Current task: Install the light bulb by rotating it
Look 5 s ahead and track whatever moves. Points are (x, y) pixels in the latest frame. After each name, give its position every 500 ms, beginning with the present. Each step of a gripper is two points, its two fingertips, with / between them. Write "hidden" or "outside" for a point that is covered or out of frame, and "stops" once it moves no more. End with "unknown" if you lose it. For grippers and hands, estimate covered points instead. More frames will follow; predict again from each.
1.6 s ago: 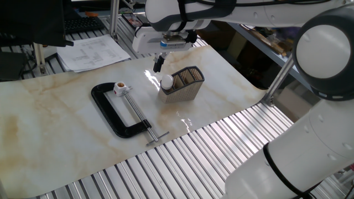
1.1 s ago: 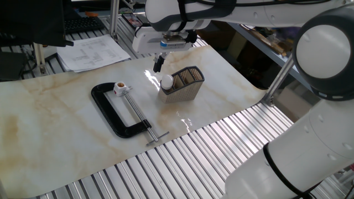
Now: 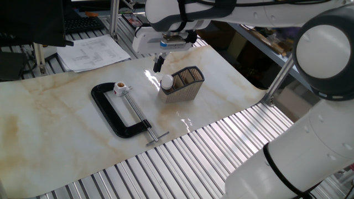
gripper: (157, 72)/(157, 72) (156, 70)/(156, 70) (155, 68)/(155, 68) (153, 63)/(153, 63) (152, 59)/(152, 59) (153, 59)/(153, 59) (155, 56)/(155, 56) stops

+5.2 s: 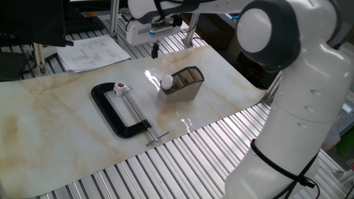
gripper: (155, 58)/(155, 58) (155, 59)/(155, 59) (156, 60)/(156, 60) (156, 60)/(156, 60) (156, 60)/(156, 60) (165, 58)/(147, 64) (166, 59)/(148, 65) (170, 62)/(153, 68) (175, 66)/(158, 73) (174, 70)/(158, 77) (175, 73)/(159, 80)

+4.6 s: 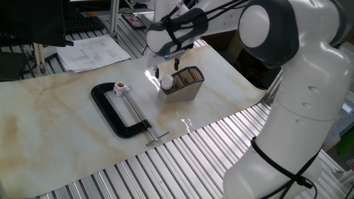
gripper: (174, 70)/(158, 77) (175, 73)/(159, 81) (175, 76)/(158, 83) (174, 76)/(158, 83) (173, 78)/(157, 85) stops

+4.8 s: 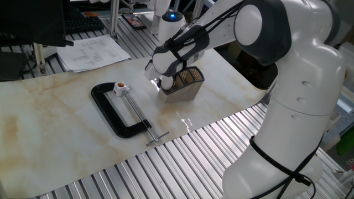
white light bulb: (166, 84) (167, 83) (167, 83) (167, 77) (165, 73) (154, 67) (146, 63) (141, 61) (140, 60) (140, 60) (136, 61)
gripper: (174, 80)/(158, 87) (174, 80)/(158, 87) (172, 81)/(159, 87) (171, 77)/(162, 81) (171, 72)/(162, 75) (162, 69)/(153, 72) (149, 62)/(138, 63) (144, 61)/(134, 61) (145, 61)/(134, 61) (145, 60)/(135, 61) (141, 61)/(130, 62)

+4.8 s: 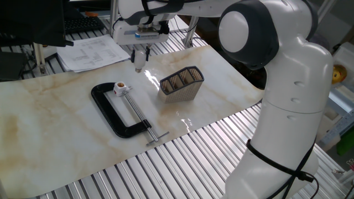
white light bulb: (139, 60) (132, 62) (124, 64) (122, 65) (119, 67) (119, 69) (120, 72) (121, 73) (122, 74) stops
gripper: (144, 61)/(134, 62) (136, 60)/(125, 61) (129, 63)/(119, 65) (125, 63)/(116, 66) (124, 66)/(114, 69) (123, 68)/(114, 71) (124, 70)/(114, 73) (126, 73)/(116, 76) stops

